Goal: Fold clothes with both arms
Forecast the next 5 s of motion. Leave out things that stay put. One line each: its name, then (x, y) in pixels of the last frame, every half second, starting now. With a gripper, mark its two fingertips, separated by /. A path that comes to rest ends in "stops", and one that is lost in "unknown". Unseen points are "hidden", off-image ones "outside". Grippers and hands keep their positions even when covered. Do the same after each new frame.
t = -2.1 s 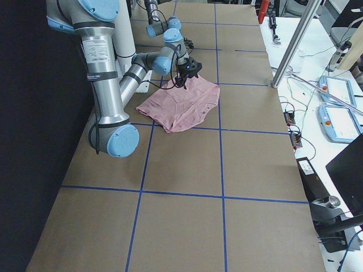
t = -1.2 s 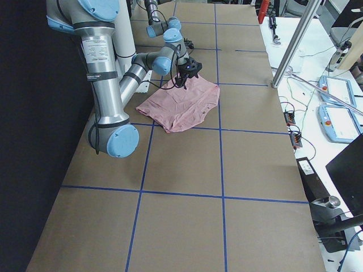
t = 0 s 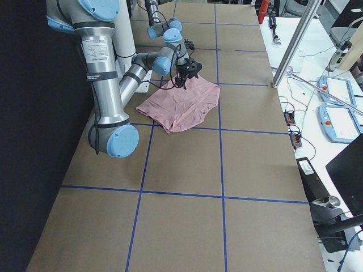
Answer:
pink shirt: (183, 103) (191, 95) (199, 87) (206, 82) (208, 81) stops
robot's left gripper: (183, 71)/(183, 71) (196, 60)/(196, 61) (218, 56)/(218, 56) (236, 61)/(236, 61) (241, 63)/(241, 63) (239, 60)/(239, 61) (234, 57)/(235, 58) stops
robot's right gripper: (197, 79)/(186, 89) (197, 79)/(186, 89) (197, 79)/(186, 89) (199, 73)/(189, 84) (198, 69)/(188, 80) (193, 72)/(187, 82) (184, 77)/(183, 86) (179, 80)/(182, 88) (178, 85)/(181, 93) (179, 92)/(182, 100) (178, 91)/(181, 98)

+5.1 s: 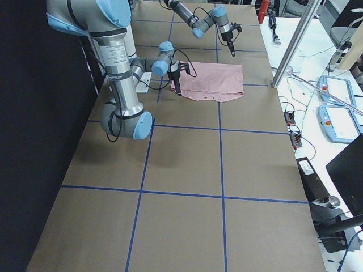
robot's left gripper: (233, 55)/(234, 57) (231, 52)/(232, 54) (231, 52)/(231, 53) (231, 51)/(231, 53) (231, 51)/(231, 53) (230, 51)/(231, 52) (207, 53)/(209, 54) (184, 59)/(186, 60) (175, 62)/(177, 65) (173, 63)/(175, 65) (173, 64)/(173, 65)
robot's right gripper: (179, 88)/(180, 96) (177, 79)/(171, 88) (178, 83)/(171, 89) (180, 85)/(173, 91) (178, 88)/(176, 90) (176, 89)/(176, 89) (174, 85)/(174, 85) stops

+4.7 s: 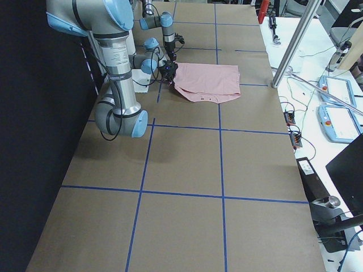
robot's left gripper: (172, 64)/(174, 65) (172, 64)/(172, 64) (168, 55)/(168, 55) (188, 50)/(188, 50) (208, 51)/(208, 51) (218, 55)/(218, 55) (223, 58)/(223, 58) (236, 56)/(237, 58) (232, 54)/(233, 55) (212, 67)/(212, 67) (212, 74)/(212, 74)
robot's right gripper: (174, 85)/(174, 85) (174, 84)/(174, 84) (169, 82)/(169, 82) (188, 76)/(188, 76) (207, 76)/(207, 76) (214, 78)/(214, 79) (222, 83)/(221, 84) (242, 85)/(236, 91) (234, 79)/(227, 88) (224, 75)/(217, 85) (221, 76)/(214, 87)

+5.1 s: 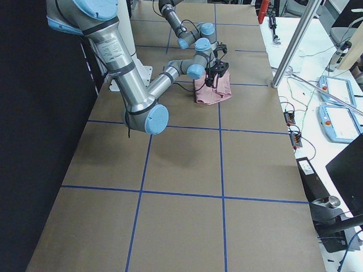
robot's left gripper: (215, 74)/(215, 74) (230, 70)/(230, 70) (241, 62)/(242, 62) (242, 49)/(242, 49) (239, 46)/(239, 46) (239, 45)/(239, 45) (239, 45)/(239, 45) (237, 45)/(237, 45) (225, 56)/(225, 56) (212, 70)/(212, 70) (219, 75)/(219, 75)
robot's right gripper: (220, 77)/(213, 87) (219, 79)/(212, 90) (213, 79)/(206, 90) (203, 79)/(198, 87) (208, 82)/(208, 82) (213, 84)/(213, 84) (223, 86)/(223, 86) (235, 87)/(235, 87) (248, 88)/(248, 88) (252, 95)/(251, 97) (250, 94)/(244, 106)

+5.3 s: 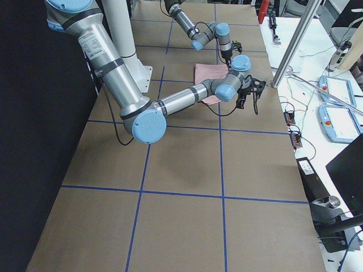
robot's left gripper: (230, 72)/(230, 72) (245, 58)/(245, 58) (240, 35)/(240, 35) (230, 8)/(230, 9) outside/(210, 0) outside/(201, 1) outside/(202, 1) outside/(202, 0) outside outside outside
robot's right gripper: (248, 95)/(242, 108) (247, 97)/(241, 110) (253, 116)/(250, 131) (251, 147)/(253, 165) (231, 163)/(233, 182) (218, 162)/(221, 180) (210, 151)/(212, 169) (202, 158)/(203, 177) (199, 169)/(201, 189) stops

